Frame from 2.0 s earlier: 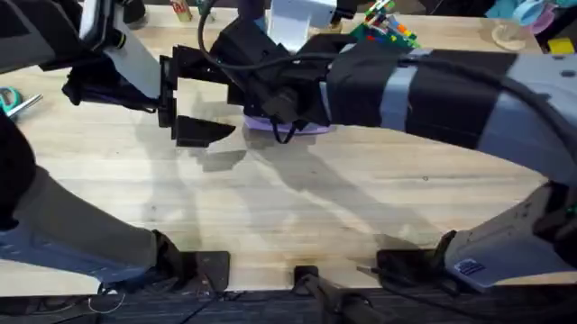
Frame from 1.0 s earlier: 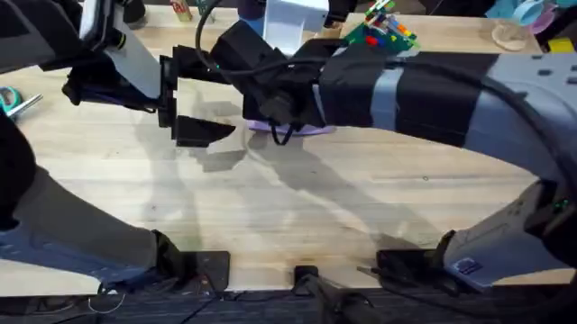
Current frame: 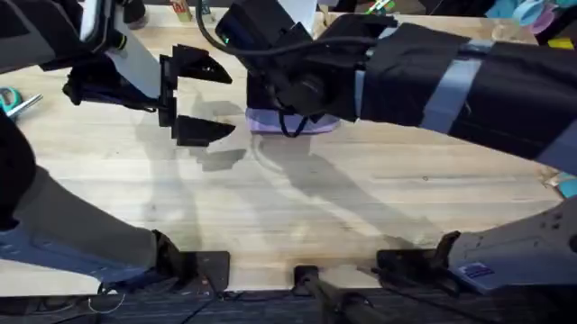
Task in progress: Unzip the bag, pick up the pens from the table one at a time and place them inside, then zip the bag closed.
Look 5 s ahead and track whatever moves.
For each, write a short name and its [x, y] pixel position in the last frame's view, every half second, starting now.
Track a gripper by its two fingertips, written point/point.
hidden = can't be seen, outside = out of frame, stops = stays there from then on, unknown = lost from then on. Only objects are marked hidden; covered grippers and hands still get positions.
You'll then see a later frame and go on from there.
robot's left gripper: [231, 81]/[234, 123] [238, 77]/[241, 118] [259, 86]/[261, 121] [267, 80]/[271, 112] [271, 96]/[271, 97] stops
robot's right gripper: [272, 89]/[272, 89] [275, 87]/[275, 87] [275, 87]/[275, 87] [274, 86]/[274, 86] [275, 85]/[275, 85] [285, 84]/[285, 84] [320, 84]/[320, 84] [360, 70]/[360, 70] [368, 46]/[369, 46] [307, 46]/[348, 57] [306, 68]/[347, 79]

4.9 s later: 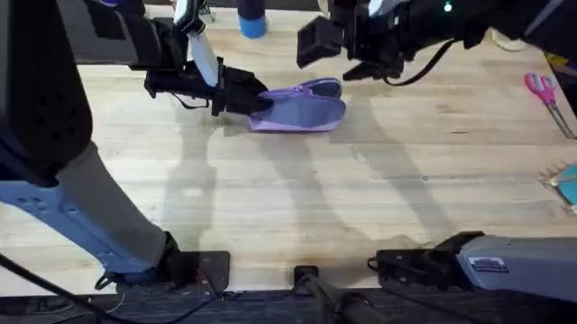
robot's right gripper: [305, 62]/[345, 73] [302, 75]/[342, 85] [289, 86]/[325, 95] [277, 88]/[310, 100] [268, 82]/[300, 95] [274, 75]/[303, 91] [269, 33]/[293, 58] [278, 20]/[305, 44] [300, 7]/[347, 13] [281, 10]/[329, 8] [278, 9]/[326, 7]

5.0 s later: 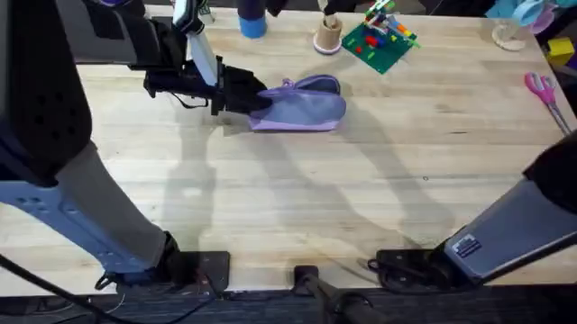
robot's right gripper: [278, 9]/[326, 7] [275, 45]/[319, 42] [274, 53]/[317, 49] [273, 72]/[313, 66] [275, 82]/[312, 75] [283, 86]/[303, 82] [290, 87]/[290, 87] [290, 81]/[290, 81] [291, 78]/[291, 78] [307, 80]/[307, 80] [330, 76]/[331, 76]

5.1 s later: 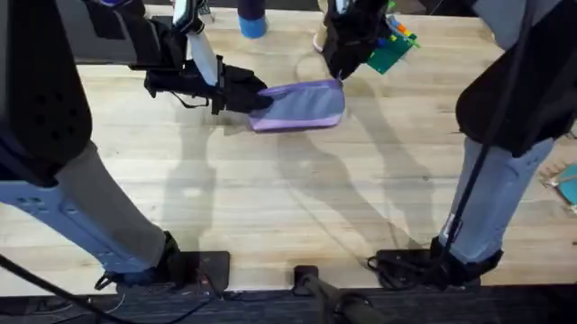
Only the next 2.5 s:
robot's left gripper: [272, 96]/[272, 96] [274, 97]/[274, 97] [275, 97]/[275, 97] [274, 97]/[274, 97] [274, 97]/[274, 97] [269, 81]/[273, 112]
robot's right gripper: [340, 74]/[340, 74] [351, 73]/[351, 73] [357, 96]/[357, 96] [364, 86]/[387, 84] [370, 60]/[419, 54] [367, 60]/[416, 52]

